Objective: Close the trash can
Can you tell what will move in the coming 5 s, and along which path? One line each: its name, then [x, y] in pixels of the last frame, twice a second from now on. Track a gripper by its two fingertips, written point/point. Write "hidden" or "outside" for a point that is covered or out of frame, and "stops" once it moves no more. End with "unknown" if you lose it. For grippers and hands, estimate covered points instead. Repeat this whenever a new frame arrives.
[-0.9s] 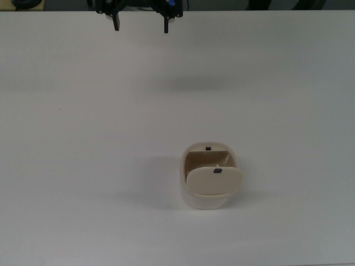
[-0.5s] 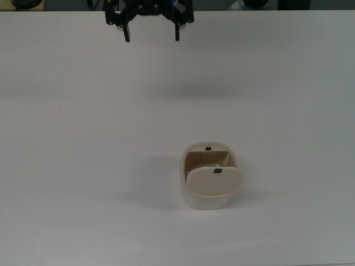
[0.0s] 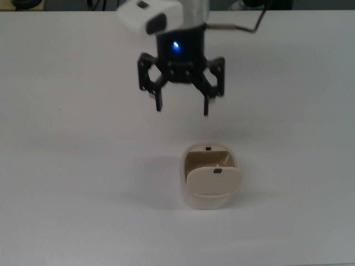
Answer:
gripper: [161, 111]/[204, 115] [187, 150]/[213, 157] [212, 152]/[217, 153] [219, 180]/[221, 180] [230, 187]/[230, 187] [233, 184]/[233, 184] [220, 165]/[220, 165] [213, 151]/[213, 151] [210, 151]/[210, 151] [207, 147]/[207, 147] [169, 103]/[187, 105]

